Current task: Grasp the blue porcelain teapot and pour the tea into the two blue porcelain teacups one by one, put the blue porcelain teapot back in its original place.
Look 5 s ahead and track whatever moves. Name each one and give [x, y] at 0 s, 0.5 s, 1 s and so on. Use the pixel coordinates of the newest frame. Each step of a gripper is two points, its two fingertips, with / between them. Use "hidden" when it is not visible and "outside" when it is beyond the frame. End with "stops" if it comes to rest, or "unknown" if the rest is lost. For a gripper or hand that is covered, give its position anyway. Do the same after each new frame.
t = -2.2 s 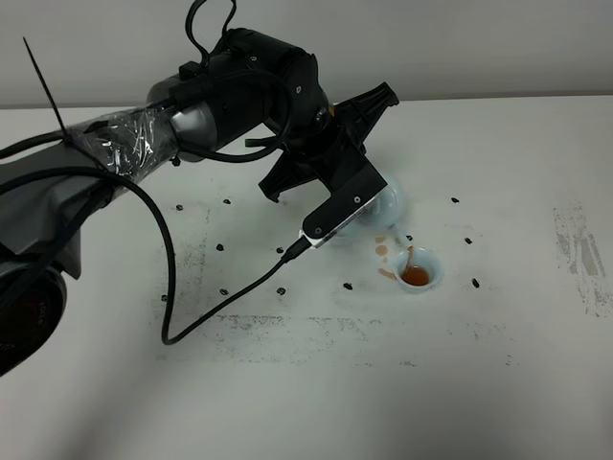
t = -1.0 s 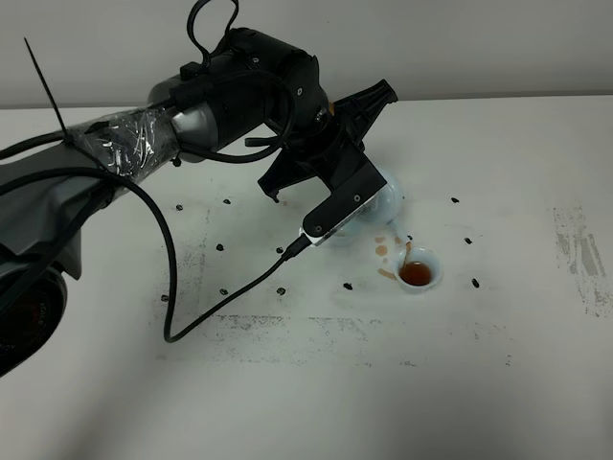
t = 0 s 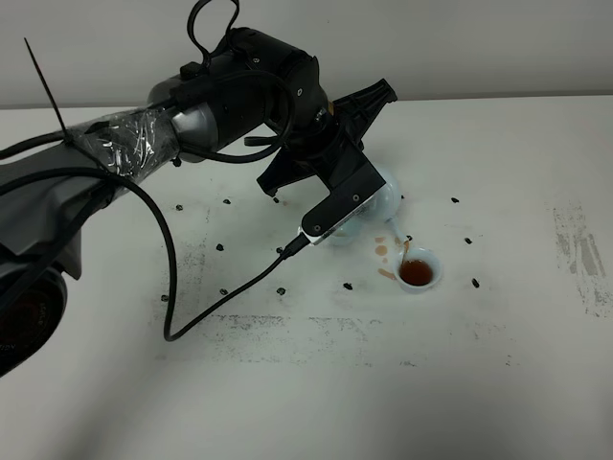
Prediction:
blue porcelain teapot: [374, 195] [374, 194] [379, 195] [379, 195] [382, 195] [397, 198] [416, 191] [433, 179] [444, 173] [435, 192] [429, 201]
black robot gripper: [351, 169]/[358, 162] [351, 169]/[358, 162] [356, 170]/[363, 163] [356, 170]/[363, 163] [358, 171]/[364, 164] [367, 177]/[373, 170] [381, 180]/[385, 172] [397, 180]/[397, 171] [408, 184]/[405, 175] [402, 202]/[398, 193] [396, 211]/[392, 202]

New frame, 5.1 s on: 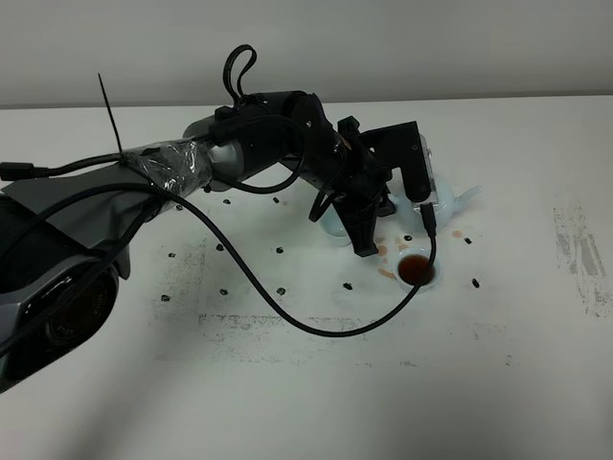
blue porcelain teapot: [427, 202] [428, 183] [363, 146] [298, 150] [262, 173] [268, 184] [277, 185] [280, 182] [283, 178] [285, 174] [289, 168]
black robot gripper: [395, 213]/[391, 203] [394, 195]/[390, 185] [330, 159]/[326, 149] [265, 164]/[261, 154] [228, 184]/[225, 175] [232, 189]/[232, 179] [240, 183]/[242, 174] [243, 177]/[246, 168] [248, 171]/[251, 162] [251, 165]/[255, 157] [255, 159]/[259, 150]

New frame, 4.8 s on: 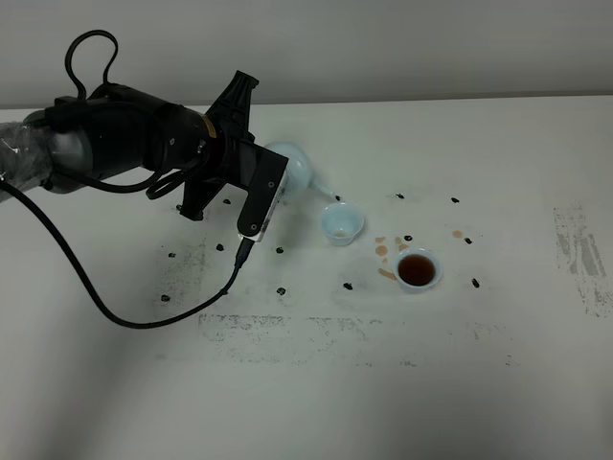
black robot gripper: [253, 160]/[257, 151] [258, 157]/[262, 149] [262, 157]/[266, 149] [266, 157]/[270, 149] [266, 155]/[271, 148] [266, 154]/[272, 147] [270, 154]/[276, 146] stops

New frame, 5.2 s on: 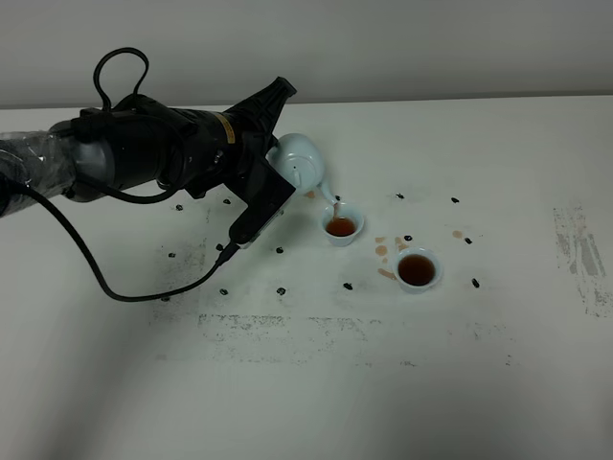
blue porcelain teapot: [298, 163] [297, 163] [297, 162] [297, 162] [297, 162] [297, 162] [301, 158] [306, 121] [281, 140] [276, 182] [276, 197]
black robot gripper: [273, 148]/[279, 141] [273, 148]/[279, 141] [273, 147]/[279, 140] [273, 147]/[279, 140] [273, 147]/[279, 140] [273, 147]/[279, 140] [273, 145]/[279, 137] [269, 119]/[271, 110] [255, 156]/[249, 149] [255, 198]/[248, 192] [257, 212]/[249, 207]

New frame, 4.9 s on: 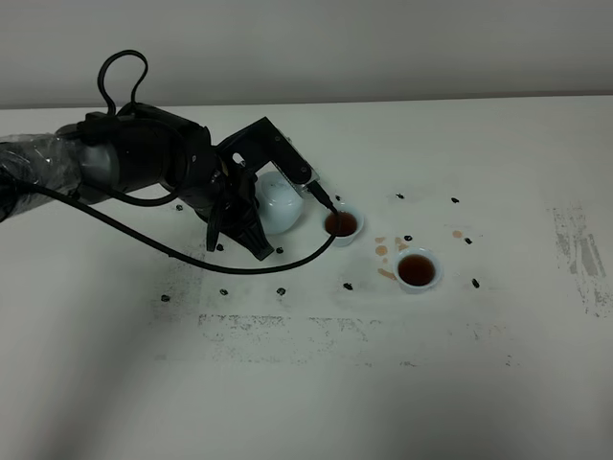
blue porcelain teapot: [276, 203] [273, 179] [225, 154] [212, 152] [233, 169] [259, 188] [263, 189] stops
black robot gripper: [258, 217]/[250, 212] [253, 196]/[245, 190] [210, 178]/[202, 174] [198, 183]/[189, 180] [218, 200]/[209, 197] [244, 215]/[235, 212] [249, 216]/[241, 213] [252, 215]/[243, 212] [254, 217]/[243, 213] [255, 229]/[234, 222] [253, 241]/[224, 233]

